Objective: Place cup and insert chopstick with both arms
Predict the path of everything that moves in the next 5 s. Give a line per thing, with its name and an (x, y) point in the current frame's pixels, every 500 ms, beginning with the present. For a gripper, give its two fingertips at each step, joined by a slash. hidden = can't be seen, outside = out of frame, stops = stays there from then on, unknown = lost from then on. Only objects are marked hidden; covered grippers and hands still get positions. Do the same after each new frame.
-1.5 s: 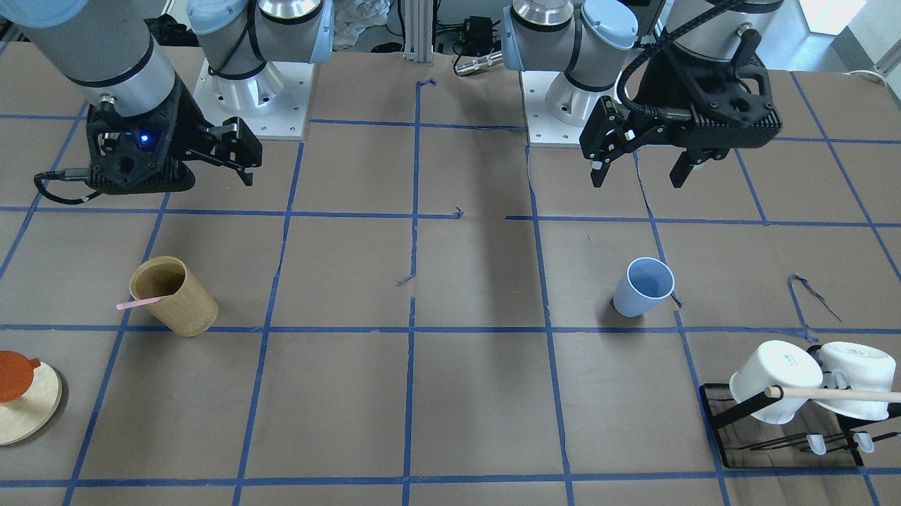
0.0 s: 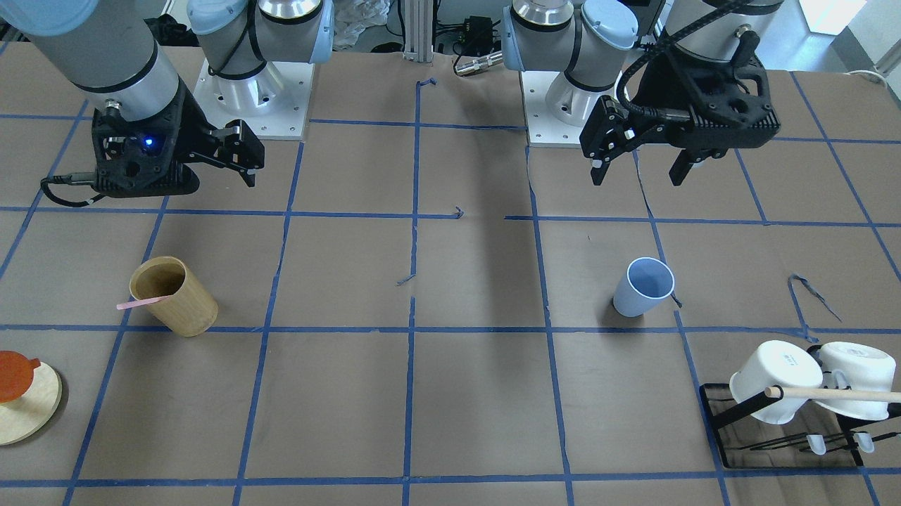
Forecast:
light blue cup: (643, 287) (643, 287) (643, 287) (643, 287) (643, 287) (643, 287) (640, 285) (604, 291) (534, 307) (464, 323) (420, 341)
robot's left gripper: (669, 181)/(598, 181) (670, 177)/(598, 178) (674, 186)/(604, 187) (716, 231)/(655, 231) (717, 256)/(665, 256) (699, 265)/(654, 267) (675, 275)/(659, 277) (645, 281)/(643, 281) (556, 285)/(553, 286) (473, 306)/(470, 307) (448, 326)/(445, 327)
robot's right gripper: (251, 181)/(181, 185) (250, 181)/(180, 185) (248, 178)/(178, 181) (238, 205)/(167, 207) (189, 255)/(118, 250) (158, 291)/(91, 282) (162, 306)/(110, 300) (149, 308)/(126, 306) (145, 310)/(125, 307) (136, 307)/(130, 306) (124, 297)/(118, 297)

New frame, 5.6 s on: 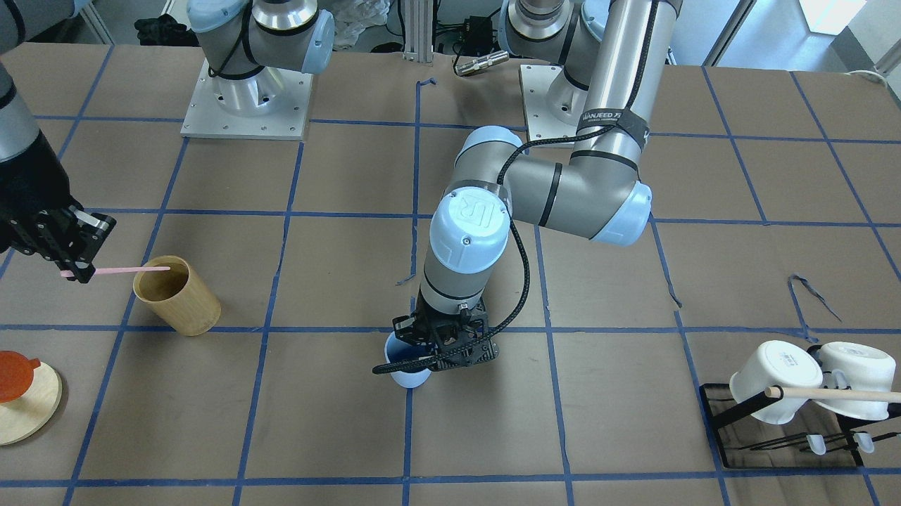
pink chopstick: (115, 271) (172, 291) (229, 310) (286, 329) (318, 334) (350, 340) (380, 344) (385, 343) (387, 351) (388, 360) (389, 369)
robot's left gripper: (437, 344)/(430, 346) (451, 355)/(419, 359) (594, 333)/(524, 332) (674, 240)/(601, 238) (666, 212)/(595, 210) (634, 222)/(567, 218) (623, 225)/(558, 220) stops
robot's right gripper: (88, 277)/(81, 276) (61, 265)/(53, 264) (135, 299)/(128, 298) (262, 332)/(256, 330) (315, 328)/(308, 327) (349, 334)/(342, 332) (360, 346)/(354, 345) (365, 345)/(359, 343) (371, 345)/(363, 342) (384, 341)/(329, 328) (294, 283)/(218, 273)

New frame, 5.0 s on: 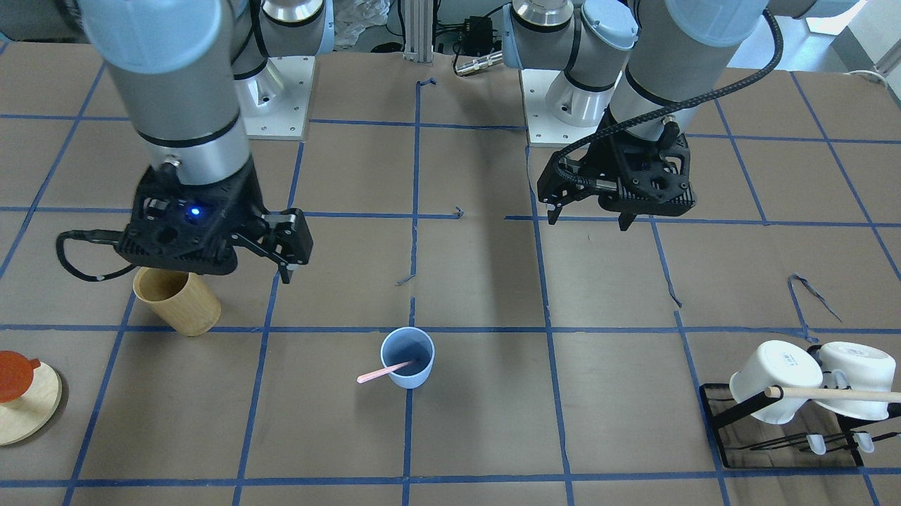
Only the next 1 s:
robot's right gripper: (287, 277)/(211, 269) (245, 216)/(167, 220) (217, 199)/(140, 205)

